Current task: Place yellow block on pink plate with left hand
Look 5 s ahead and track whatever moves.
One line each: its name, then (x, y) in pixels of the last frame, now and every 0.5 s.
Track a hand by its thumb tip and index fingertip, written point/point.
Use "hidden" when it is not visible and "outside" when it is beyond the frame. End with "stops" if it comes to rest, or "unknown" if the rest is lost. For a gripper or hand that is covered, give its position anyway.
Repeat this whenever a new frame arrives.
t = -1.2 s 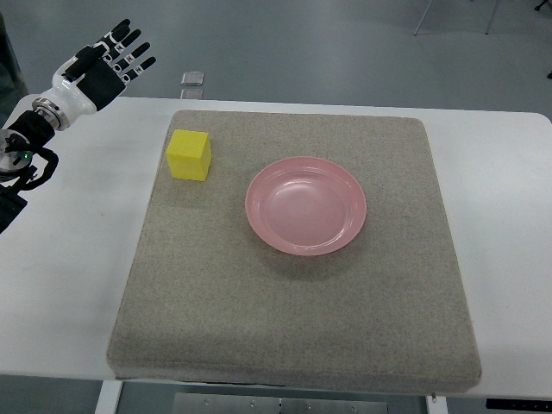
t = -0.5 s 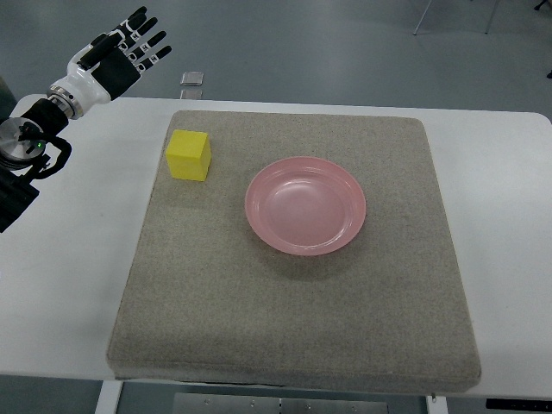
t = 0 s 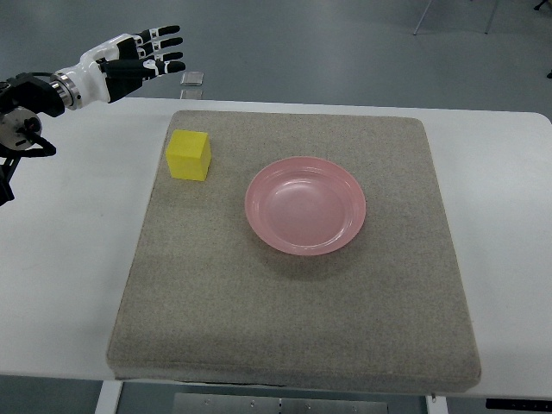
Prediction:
yellow block: (189, 155) (189, 155) (189, 155) (189, 155) (197, 150) (207, 144) (218, 137) (278, 166) (311, 183) (315, 187) (315, 187)
black and white robot hand: (184, 66)/(179, 28) (187, 110)/(201, 62) (186, 147)/(214, 94) (188, 164)/(219, 115) (197, 163)/(225, 119) (206, 157)/(232, 118) (216, 151)/(238, 118) (274, 180)/(301, 149) (299, 198)/(336, 161) (293, 203)/(342, 155) (289, 156)/(321, 94)

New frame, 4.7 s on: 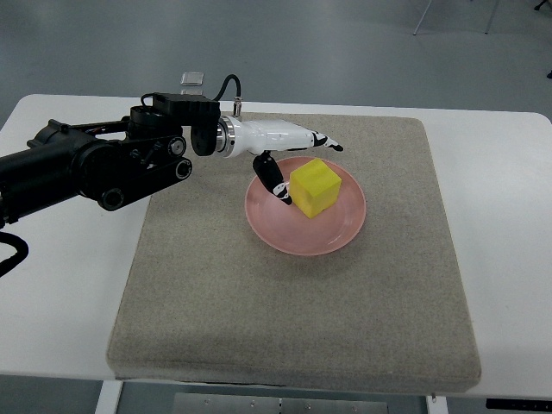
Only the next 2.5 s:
black and white robot hand: (290, 203)/(342, 149) (289, 115)/(301, 44) (261, 68)/(249, 26) (200, 68)/(219, 37) (167, 73)/(200, 49) (152, 82)/(188, 60)

